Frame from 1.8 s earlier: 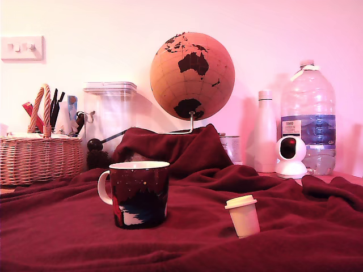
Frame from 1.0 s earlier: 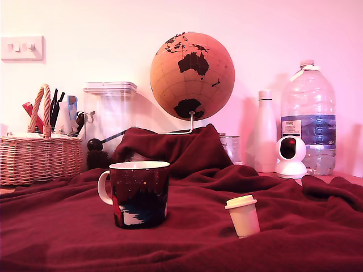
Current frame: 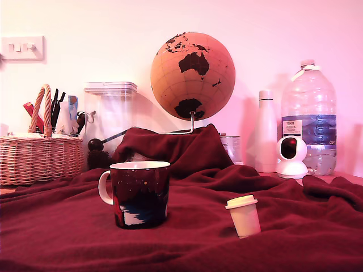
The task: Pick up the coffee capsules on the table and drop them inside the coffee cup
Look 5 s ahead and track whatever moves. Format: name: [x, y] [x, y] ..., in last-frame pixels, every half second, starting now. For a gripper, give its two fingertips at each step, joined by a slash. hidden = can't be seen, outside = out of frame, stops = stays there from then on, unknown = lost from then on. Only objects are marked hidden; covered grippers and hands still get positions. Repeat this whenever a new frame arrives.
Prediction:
gripper: outside [54, 102]/[54, 102] [96, 138]/[96, 137] [96, 128]/[105, 117] [115, 145]/[141, 123] [132, 156]/[166, 134] [175, 163]/[224, 142] [193, 193]/[247, 177] [208, 189]/[263, 172] [202, 190]/[254, 170] [217, 191]/[271, 174]

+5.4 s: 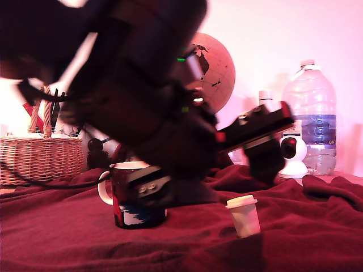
cream coffee capsule: [243, 216] [243, 216] [243, 216] [243, 216] [243, 216] [254, 198] [264, 180] [261, 156] [235, 137] [203, 121] [164, 131]
gripper: [217, 200]/[270, 182] [223, 207]/[274, 190] [229, 218]/[278, 199] [228, 229]/[273, 214] [239, 226]/[260, 218] [248, 214]/[269, 208] [261, 196]/[283, 192] [256, 161]/[276, 159] [234, 126]/[251, 124] [198, 127]/[212, 125] [159, 137]/[172, 136]

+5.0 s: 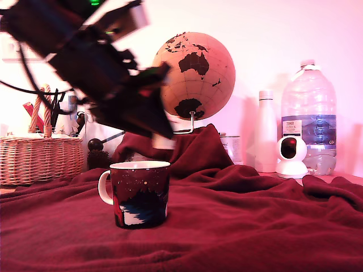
cream coffee capsule: [164, 131] [137, 132] [132, 137] [129, 139] [137, 142] [143, 152] [141, 163] [141, 166] hidden hidden hidden
gripper: [159, 137]/[172, 136] [132, 138]/[144, 137] [127, 141]/[139, 140] [120, 151]/[132, 149] [129, 149]/[141, 148] [136, 168]/[148, 167] [133, 172]/[145, 171] [129, 172]/[150, 170] [128, 169]/[155, 168] [139, 141]/[146, 139] [128, 97]/[128, 97]

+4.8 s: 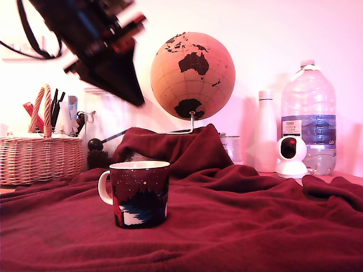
gripper: [140, 107]/[140, 106] [98, 111]/[98, 111] [67, 134]/[67, 134] [54, 164]/[54, 164] [78, 150]/[78, 150] [80, 140]/[80, 140] [53, 135]/[53, 135] [44, 141]/[61, 135] [29, 151]/[66, 140] [35, 139]/[70, 130] [47, 141]/[81, 134]

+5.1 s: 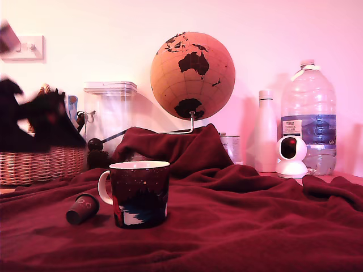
dark brown coffee capsule: [83, 209] [83, 209] [84, 208] [84, 208] [79, 208] [77, 204] [77, 182] [76, 172] [77, 179] [80, 209] [80, 209]
gripper: [51, 151]/[85, 145] [58, 186]/[92, 182] [55, 219]/[90, 217] [69, 216]/[95, 215] [67, 218]/[87, 217] [65, 220]/[78, 219] [65, 192]/[77, 191] [63, 182]/[75, 181] [63, 181]/[76, 180] [62, 177]/[76, 176] [68, 191]/[89, 190]

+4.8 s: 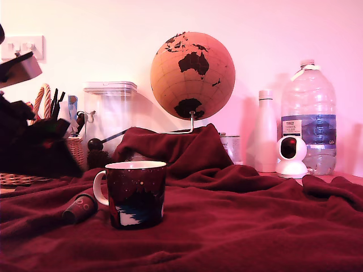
dark brown coffee capsule: [80, 209] [80, 209] [83, 208] [77, 199] [63, 195] [54, 170] [78, 144] [94, 125] [108, 107] [128, 118] [137, 146]
gripper: [63, 176]/[82, 174] [72, 191]/[93, 190] [77, 209]/[90, 209] [79, 207]/[89, 207] [58, 195]/[68, 195] [45, 171]/[55, 171] [69, 141]/[77, 137] [80, 133]/[89, 129] [90, 108]/[99, 103] [124, 118]/[133, 114] [130, 146]/[139, 144]

